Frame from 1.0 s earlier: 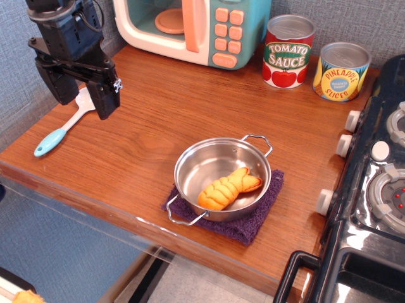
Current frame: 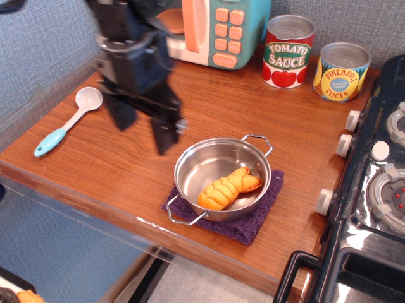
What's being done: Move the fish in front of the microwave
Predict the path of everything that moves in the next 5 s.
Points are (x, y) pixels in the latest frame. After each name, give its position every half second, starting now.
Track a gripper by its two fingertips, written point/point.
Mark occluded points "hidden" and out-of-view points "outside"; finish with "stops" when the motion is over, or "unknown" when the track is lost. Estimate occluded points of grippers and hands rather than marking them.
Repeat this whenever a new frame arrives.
orange plush fish: (228, 189) (228, 189) (228, 189) (221, 184) (209, 177) (172, 120) (135, 62) (143, 74) (153, 85) stops
black robot gripper: (124, 128)/(165, 151) (162, 151)/(204, 179) (189, 175)/(228, 207) (195, 179)/(226, 205) (197, 176)/(220, 194) (161, 122)/(182, 134) (124, 67)/(144, 74) (131, 78)/(152, 86) (139, 88)/(162, 97) (129, 76)/(163, 86) (111, 62)/(149, 74)

